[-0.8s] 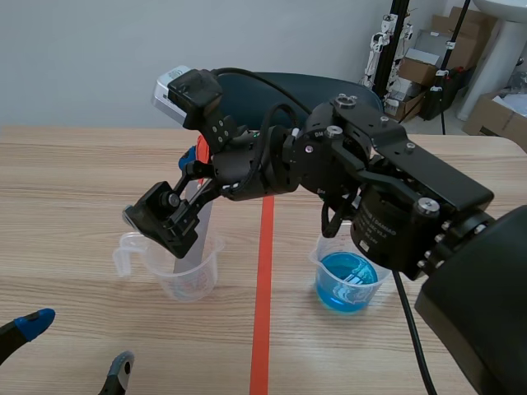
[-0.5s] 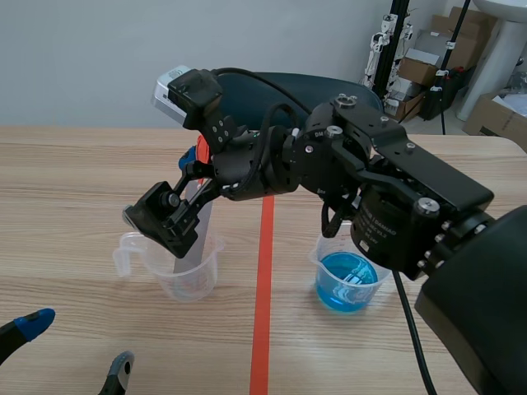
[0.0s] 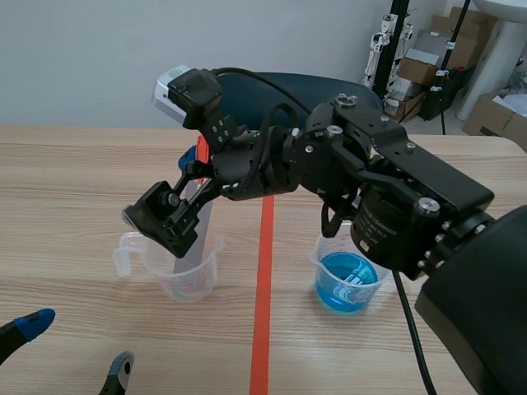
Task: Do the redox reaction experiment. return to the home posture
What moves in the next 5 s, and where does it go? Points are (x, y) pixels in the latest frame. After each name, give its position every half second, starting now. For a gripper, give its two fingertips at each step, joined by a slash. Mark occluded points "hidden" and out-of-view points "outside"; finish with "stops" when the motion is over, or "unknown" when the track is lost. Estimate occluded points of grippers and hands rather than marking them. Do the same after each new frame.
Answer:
robot's left gripper: (45, 323)/(116, 358) outside outside outside outside outside/(71, 119) (0, 57)/(78, 120) (7, 91)/(78, 156) (25, 99)/(88, 181) stops
robot's right gripper: (126, 221)/(174, 169) (123, 131)/(182, 72) (212, 127)/(271, 62) (304, 160)/(369, 98) (286, 169)/(365, 87) (265, 233)/(346, 129) (326, 210)/(403, 113) (341, 224)/(402, 115) (353, 214)/(410, 101) (371, 214)/(423, 105) (371, 214)/(424, 105)

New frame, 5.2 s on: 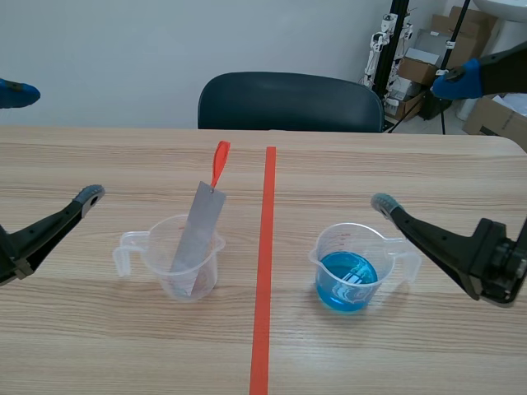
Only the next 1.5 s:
robot's right gripper: (371, 214)/(424, 105) (374, 217)/(426, 110) (374, 217)/(426, 110) (380, 229)/(422, 114)

